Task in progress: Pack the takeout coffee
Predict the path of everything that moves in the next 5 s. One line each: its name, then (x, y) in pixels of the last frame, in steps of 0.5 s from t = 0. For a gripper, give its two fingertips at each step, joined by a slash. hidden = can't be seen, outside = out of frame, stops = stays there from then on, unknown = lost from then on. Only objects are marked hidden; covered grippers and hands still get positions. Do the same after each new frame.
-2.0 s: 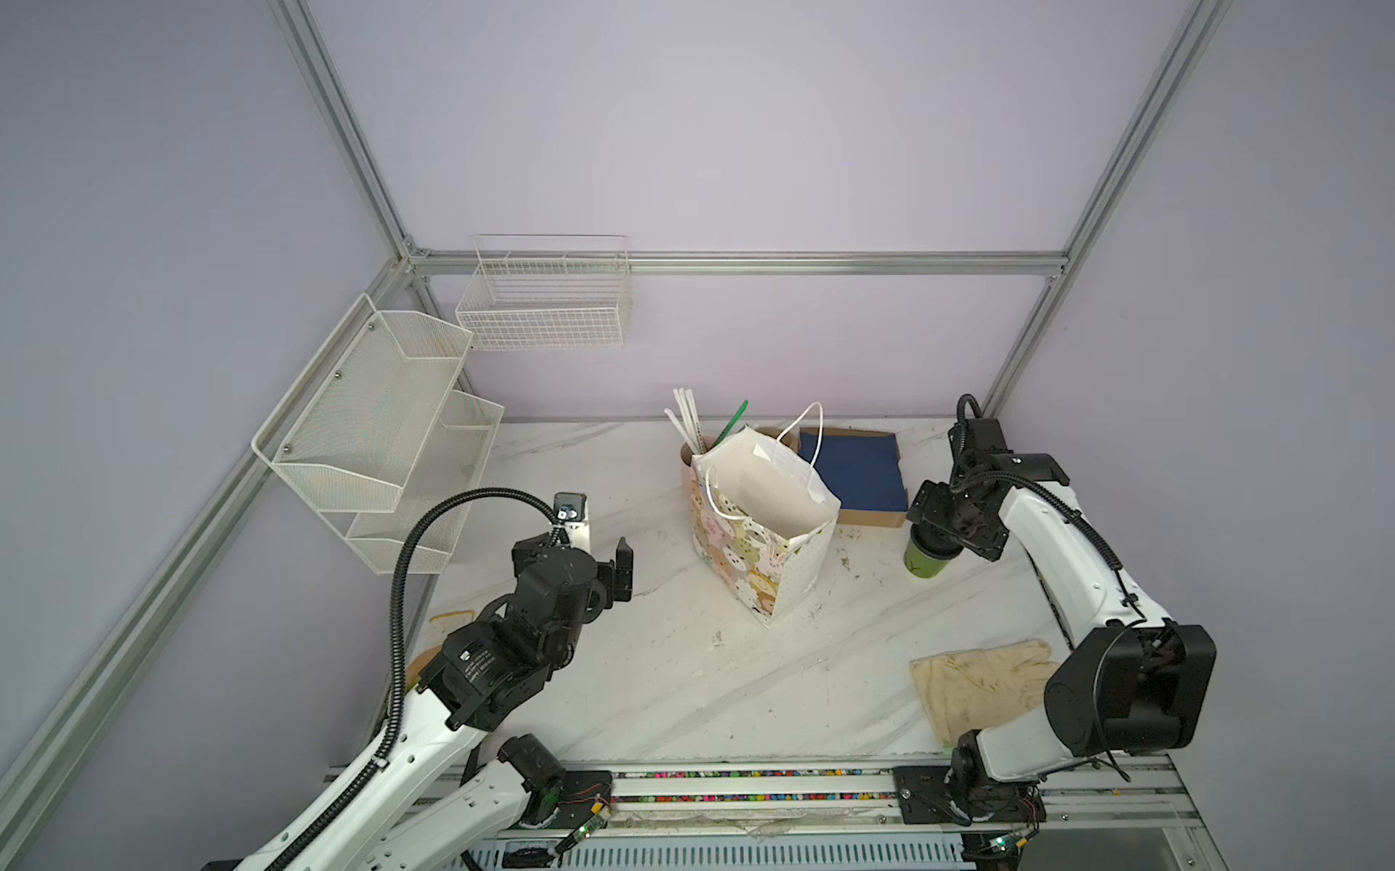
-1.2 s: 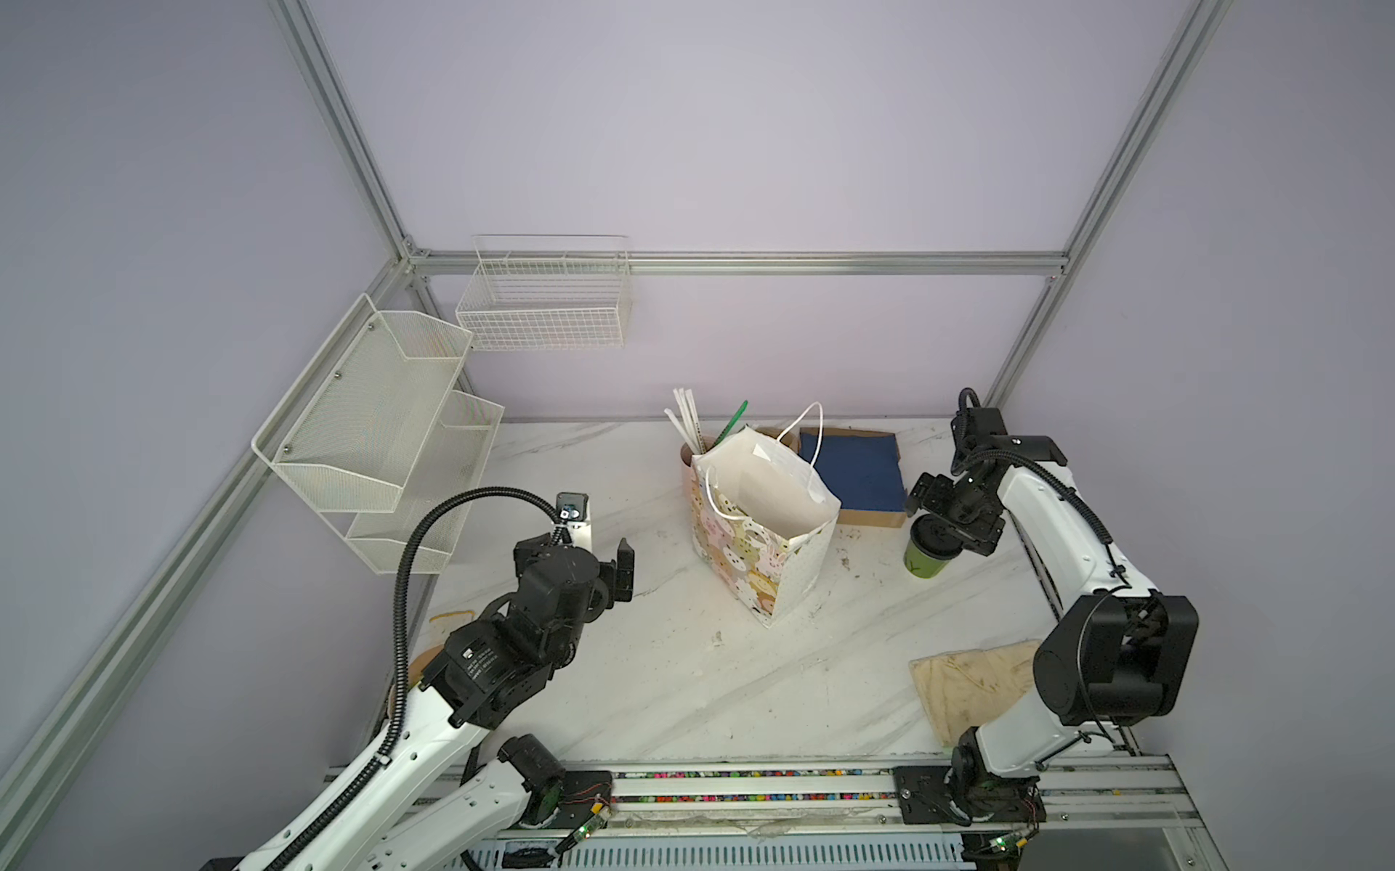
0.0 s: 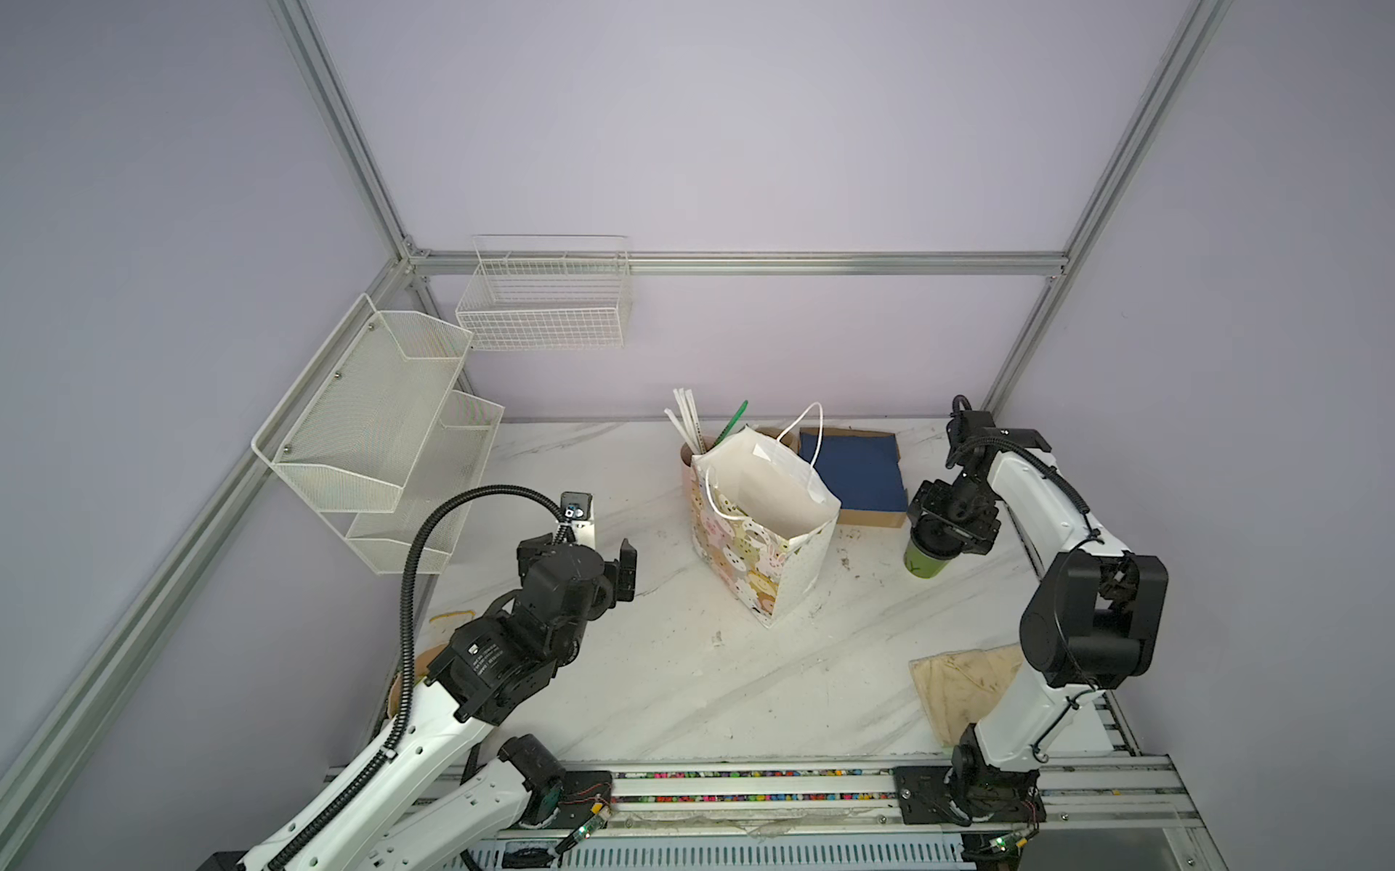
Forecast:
green coffee cup with black lid: (931, 547) (931, 547) (931, 548) (931, 551) (931, 553) (931, 553) (923, 564) (905, 590) stops
robot's right gripper: (916, 523)/(963, 550) (917, 525)/(961, 550) (918, 538)/(963, 564) (913, 536)/(961, 562) (915, 531)/(962, 554) (918, 534)/(962, 555) (918, 535)/(958, 555) (893, 566)/(935, 583) (885, 582)/(934, 600) (886, 536)/(946, 556) (909, 525)/(972, 547)

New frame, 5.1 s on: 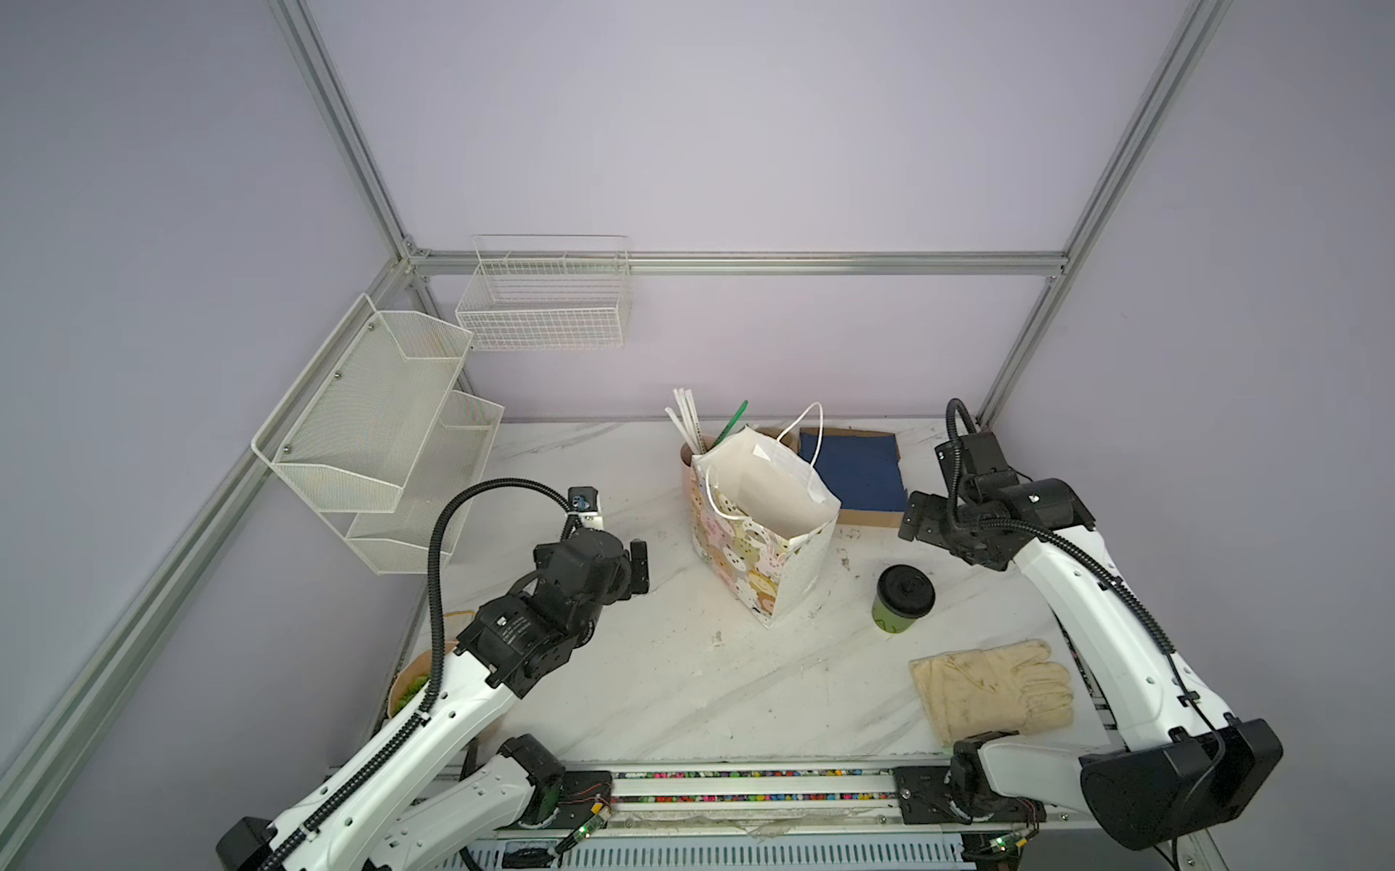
green coffee cup with black lid: (902, 597) (902, 597) (902, 597) (902, 597) (902, 597) (902, 597) (902, 597) (902, 597) (900, 599) (905, 594) (918, 573)
robot's right gripper: (910, 524)/(972, 546) (895, 558)/(956, 579) (879, 575)/(939, 594) (875, 576)/(934, 594) (880, 576)/(939, 593) (878, 577)/(936, 595) (881, 583)/(935, 599) (881, 583)/(932, 598) (883, 584)/(929, 598) (887, 581)/(932, 595) (904, 559)/(949, 572)

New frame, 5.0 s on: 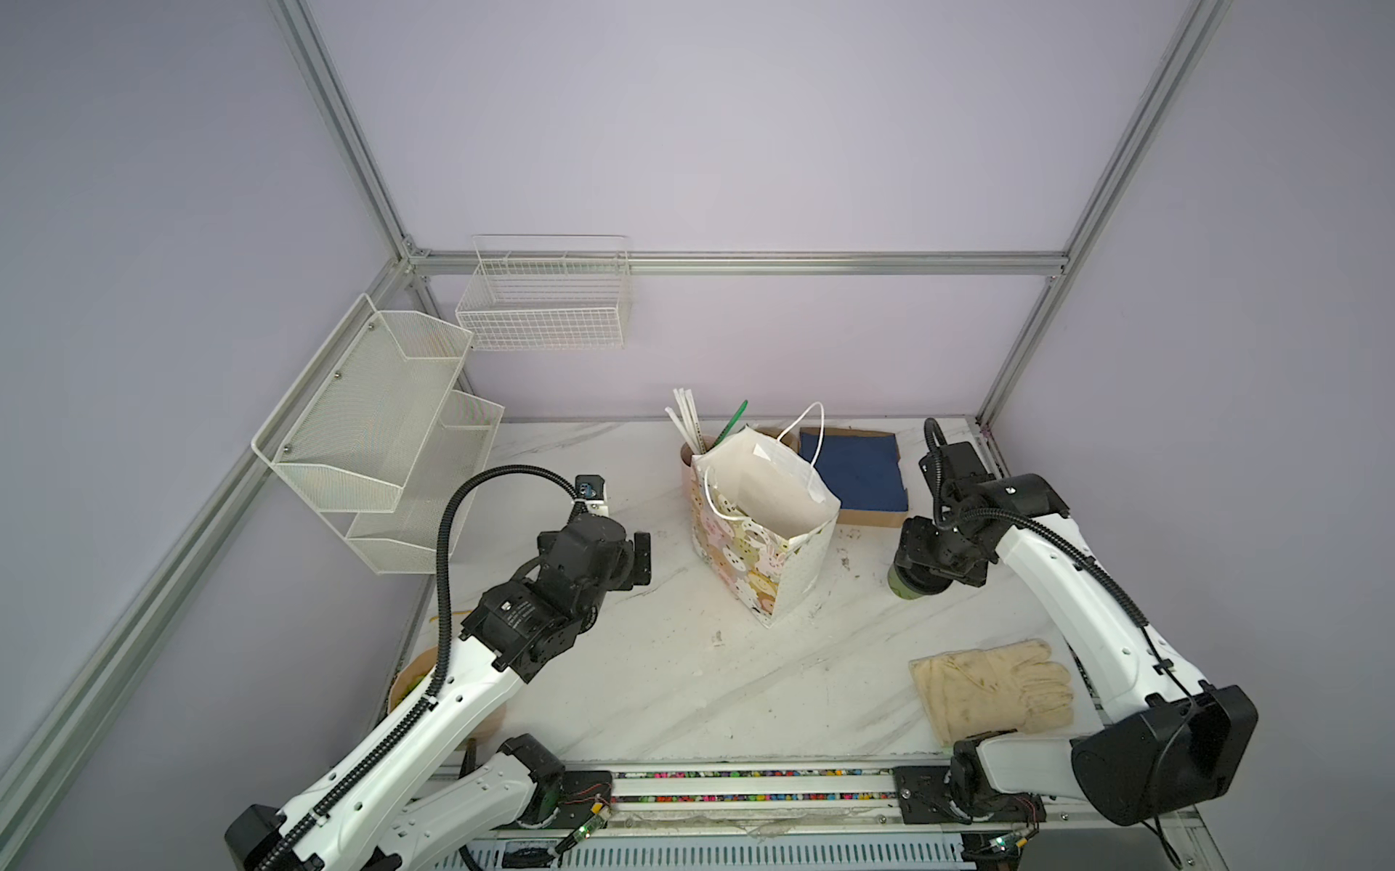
green coffee cup with black lid: (918, 573) (924, 523) (910, 483) (867, 474) (818, 473) (787, 483) hidden hidden hidden hidden hidden
patterned white paper bag: (763, 523) (763, 523) (763, 523) (763, 523) (763, 523) (763, 523) (764, 526) (765, 530) (778, 537) (786, 553) (786, 553)
robot's right gripper: (904, 559)/(949, 572) (914, 515)/(961, 530) (913, 480)/(959, 494) (893, 458)/(937, 465) (819, 458)/(864, 457) (777, 486)/(823, 481) (755, 510)/(798, 502) (756, 524)/(797, 514) (776, 550)/(819, 539) (776, 557)/(818, 547) (776, 564)/(817, 555)

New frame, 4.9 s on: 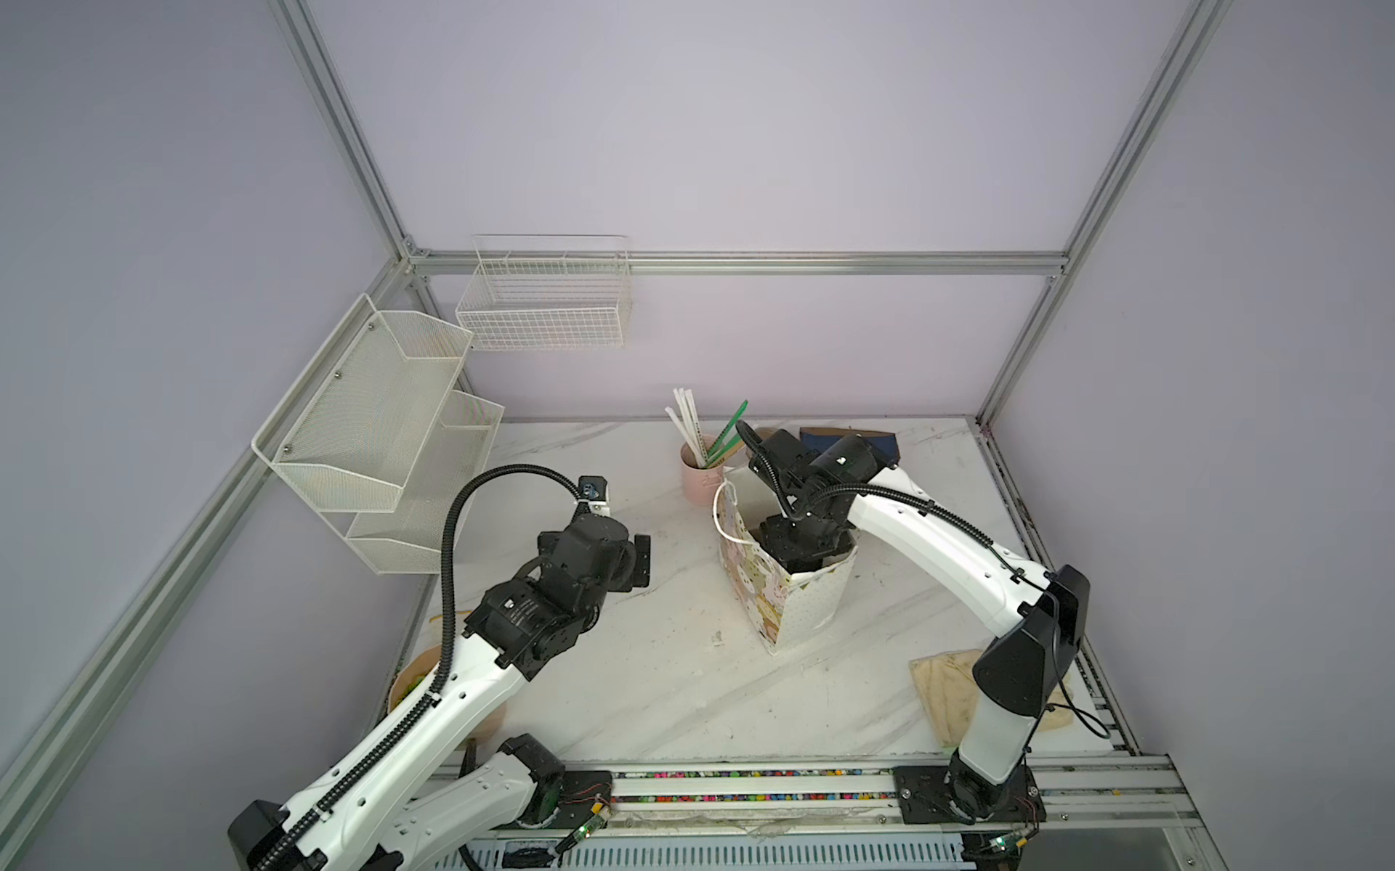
robot's right gripper: (774, 561)/(816, 551) (781, 577)/(823, 568) (785, 588)/(827, 580) (786, 587)/(829, 581) (784, 587)/(826, 581) (784, 590)/(826, 583) (785, 596)/(827, 588) (785, 602)/(826, 594) (786, 600)/(827, 593) (781, 590)/(829, 582) (778, 577)/(835, 568)

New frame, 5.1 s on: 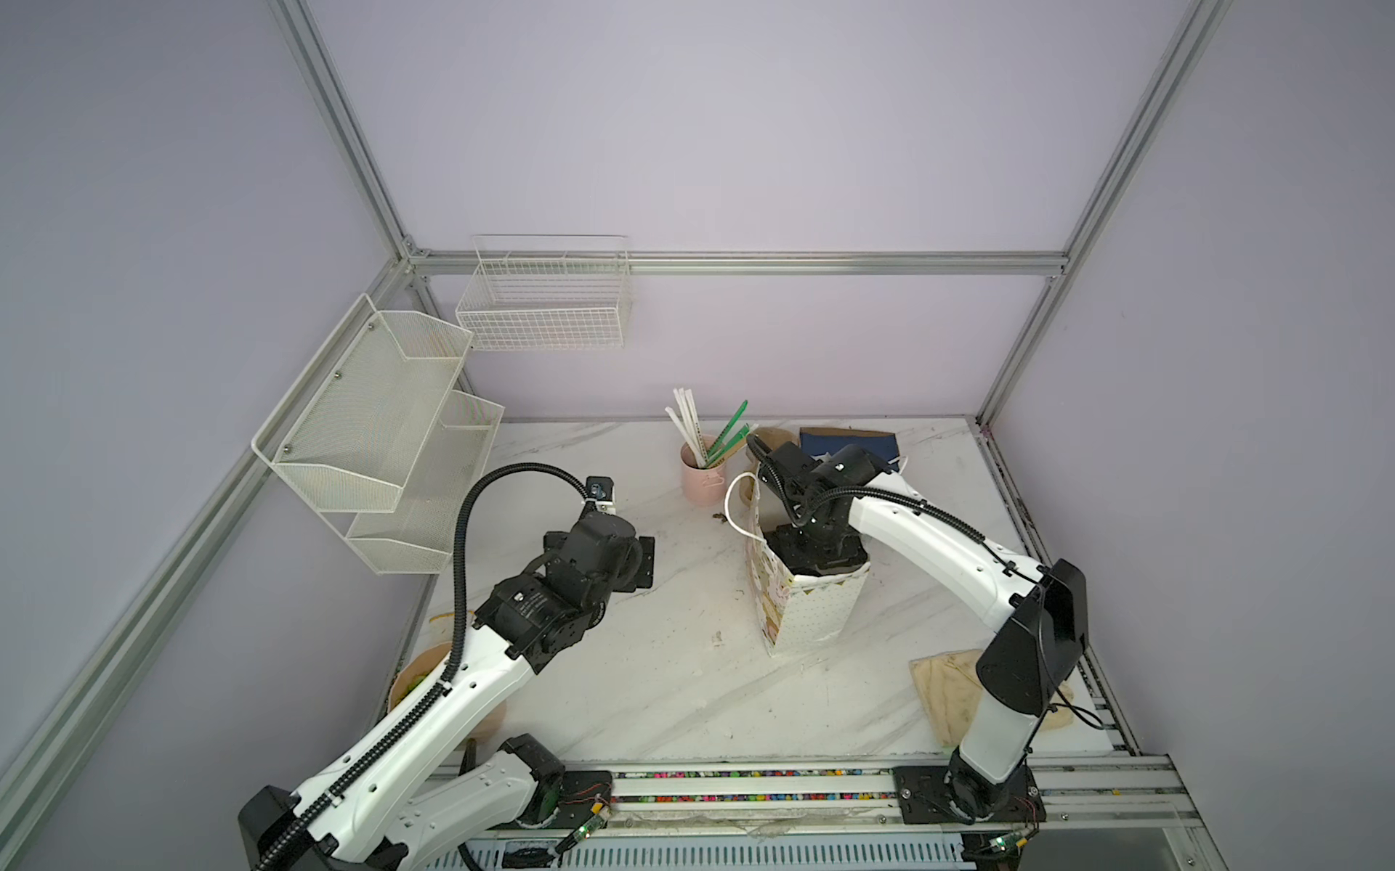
robot's left gripper: (577, 538)/(642, 542) (577, 538)/(642, 542) (577, 538)/(642, 542) (577, 538)/(642, 542) (596, 526)/(660, 530) (620, 434)/(672, 429) (648, 413)/(683, 405) (662, 421)/(685, 415) (669, 412)/(680, 408) stops
robot's right gripper: (777, 573)/(835, 564) (775, 556)/(834, 548) (770, 539)/(828, 532) (760, 494)/(821, 491) (759, 447)/(818, 447) (800, 443)/(857, 440) (829, 463)/(881, 456) (825, 471)/(877, 460) (820, 480)/(872, 467) stops

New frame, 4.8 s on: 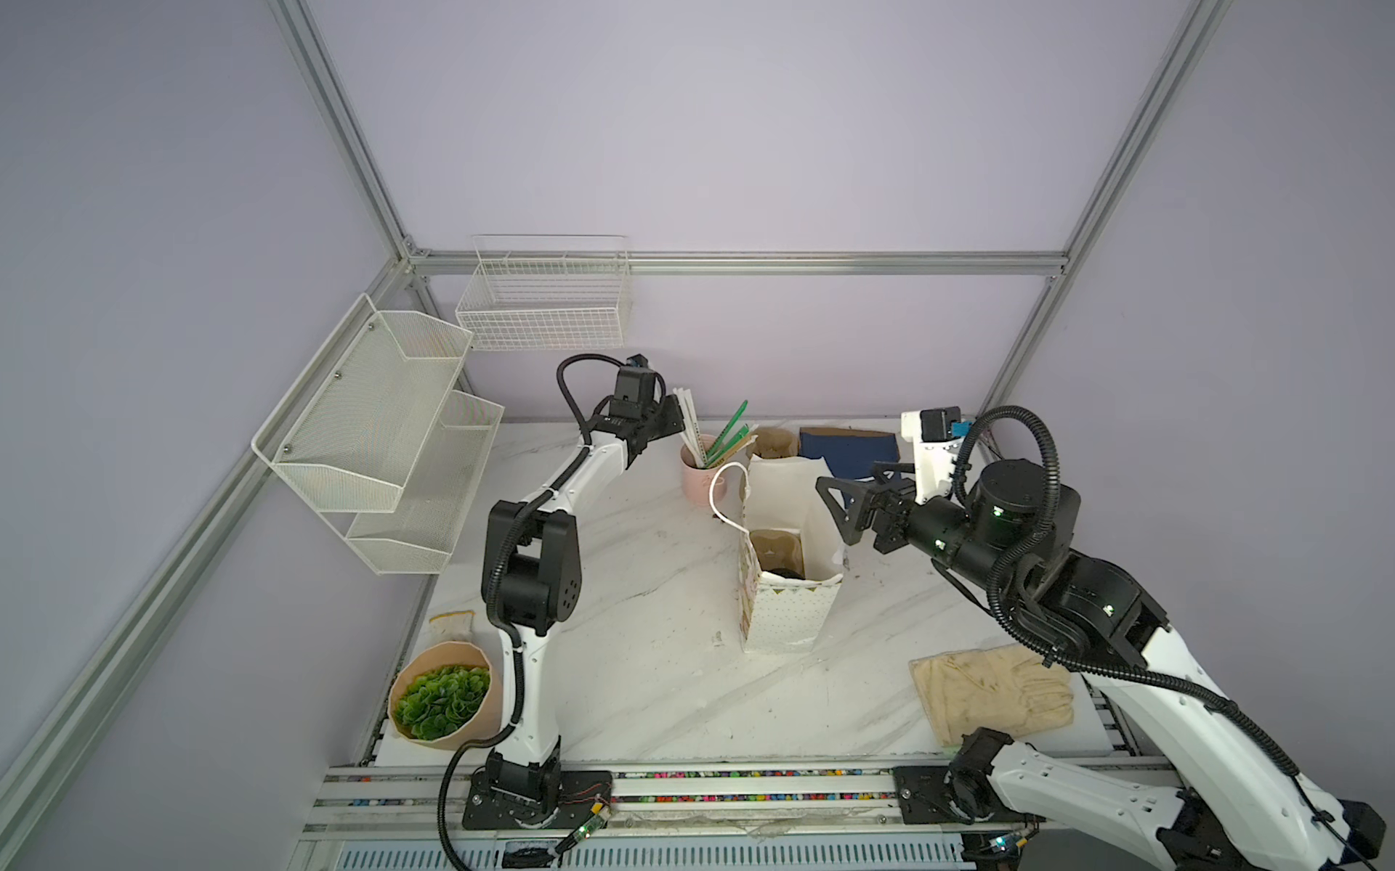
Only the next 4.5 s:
white paper-wrapped straw: (687, 440) (684, 438) (682, 433) (693, 412) (730, 391) (756, 381) hidden hidden (800, 575) (800, 575)
robot's left gripper: (673, 412)/(674, 412) (666, 397)/(667, 397) (661, 389)/(662, 389) (674, 350)/(676, 350) (717, 314)/(719, 315) (754, 354)/(756, 354) (803, 446)/(804, 447) (801, 472)/(802, 473) (785, 456)/(816, 477) (723, 359)/(794, 391)
robot's right gripper: (818, 481)/(869, 468) (813, 484)/(862, 470) (811, 484)/(859, 471) (812, 482)/(860, 472) (829, 473)/(878, 468) (865, 462)/(915, 468) (883, 482)/(930, 485) (880, 494)/(925, 495) (879, 495)/(924, 495) (851, 471)/(905, 484)

